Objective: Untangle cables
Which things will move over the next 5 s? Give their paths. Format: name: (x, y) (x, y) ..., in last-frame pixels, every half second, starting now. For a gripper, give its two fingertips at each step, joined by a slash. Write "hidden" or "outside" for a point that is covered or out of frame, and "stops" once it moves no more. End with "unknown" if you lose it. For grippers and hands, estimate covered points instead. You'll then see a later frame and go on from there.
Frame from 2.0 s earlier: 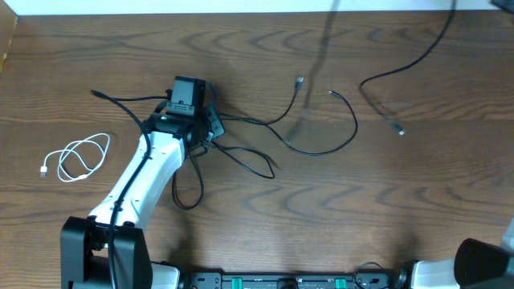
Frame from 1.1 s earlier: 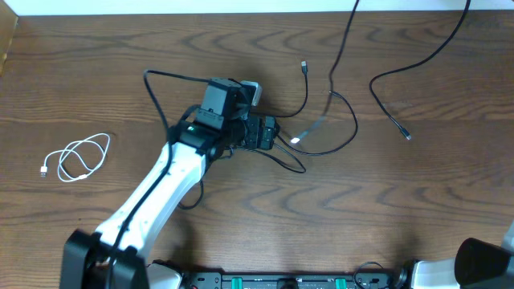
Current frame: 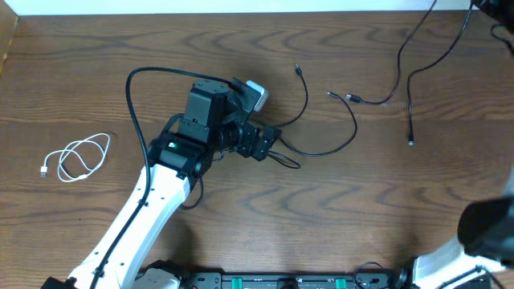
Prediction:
short black cable: (415, 61) (451, 82) (479, 102) (487, 111) stops
robot's left gripper: (249, 110)/(281, 133) (249, 110)/(281, 133) (249, 110)/(281, 133) (249, 110)/(281, 133) (249, 110)/(281, 133) (249, 110)/(281, 133) (229, 103)/(265, 122) (161, 108)/(202, 105) stops
robot's right gripper: outside outside outside outside (419, 54)/(448, 69) (333, 90)/(361, 86) (297, 109)/(318, 91) (271, 143)/(282, 114) (263, 163)/(269, 131) (270, 155)/(277, 122) (272, 143)/(276, 108)

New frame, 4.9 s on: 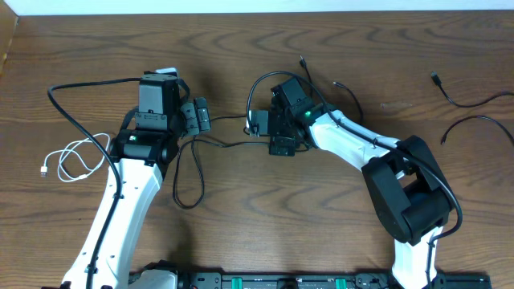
long black cable: (259, 138) (259, 136) (260, 136) (275, 117) (291, 98) (320, 89) (314, 90) (307, 102) stops
robot's right gripper: (272, 146)/(276, 112) (267, 136)/(271, 106) (271, 141)/(278, 117) (274, 133)/(274, 133) (312, 97)/(312, 97) (404, 42)/(404, 42) (355, 45)/(355, 45) (298, 73)/(319, 52) (298, 91)/(320, 73) (298, 123)/(323, 105) (286, 128)/(314, 119)

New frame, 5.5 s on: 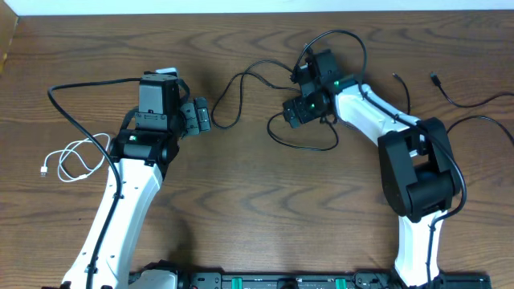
long black cable: (306, 104) (304, 95) (303, 80) (314, 69) (327, 58) (341, 47) (345, 45) (346, 46) (347, 47) (348, 43) (349, 40)
robot's right gripper: (286, 116)/(315, 107) (279, 99)/(306, 90) (273, 73)/(301, 67) (308, 43)/(338, 43) (323, 43)/(353, 41) (332, 53)/(366, 49) (350, 102)/(386, 98) (355, 106)/(390, 108) (355, 95)/(389, 99) (372, 74)/(405, 81) (382, 66)/(414, 74)

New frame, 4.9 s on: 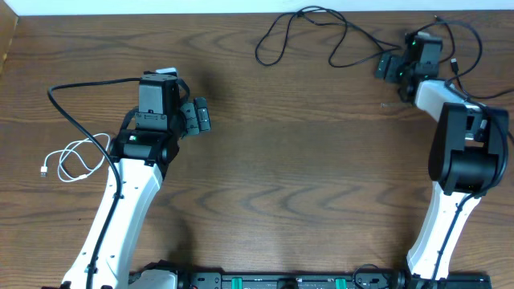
robot's left gripper: (161, 109)/(201, 106) (161, 109)/(201, 106) (161, 109)/(201, 106) (161, 109)/(201, 106) (161, 112)/(201, 108) (162, 103)/(203, 99) (166, 103)/(206, 99) (161, 113)/(201, 109) (157, 132)/(197, 130) (157, 138)/(197, 136) (163, 157)/(201, 155)
robot's right gripper: (382, 67)/(414, 75) (389, 81)/(425, 89) (413, 57)/(457, 66) stops

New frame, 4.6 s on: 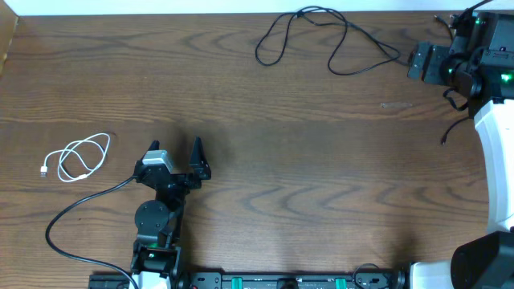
robot's left gripper: (158, 140)/(198, 138) (162, 159)/(201, 157) (159, 164)/(198, 163) (159, 163)/(198, 162) (159, 161)/(200, 164) stops
robot's right gripper: (413, 57)/(457, 67) (413, 57)/(457, 67) (413, 57)/(457, 67) (413, 57)/(457, 67) (413, 57)/(457, 67) (413, 57)/(457, 67) (413, 57)/(457, 67) (413, 57)/(457, 67) (412, 59)/(456, 68) (409, 72)/(451, 81) (400, 104)/(440, 111)

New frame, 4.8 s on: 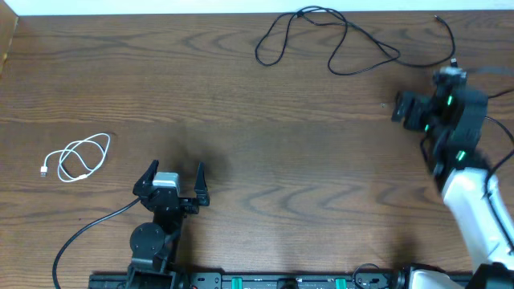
robot's right gripper: (400, 94)/(440, 102) (400, 121)/(439, 128) (398, 138)/(437, 147) (394, 155)/(432, 165) (393, 166)/(431, 176) (402, 158)/(443, 167) (402, 158)/(443, 167) (396, 160)/(440, 165) stops

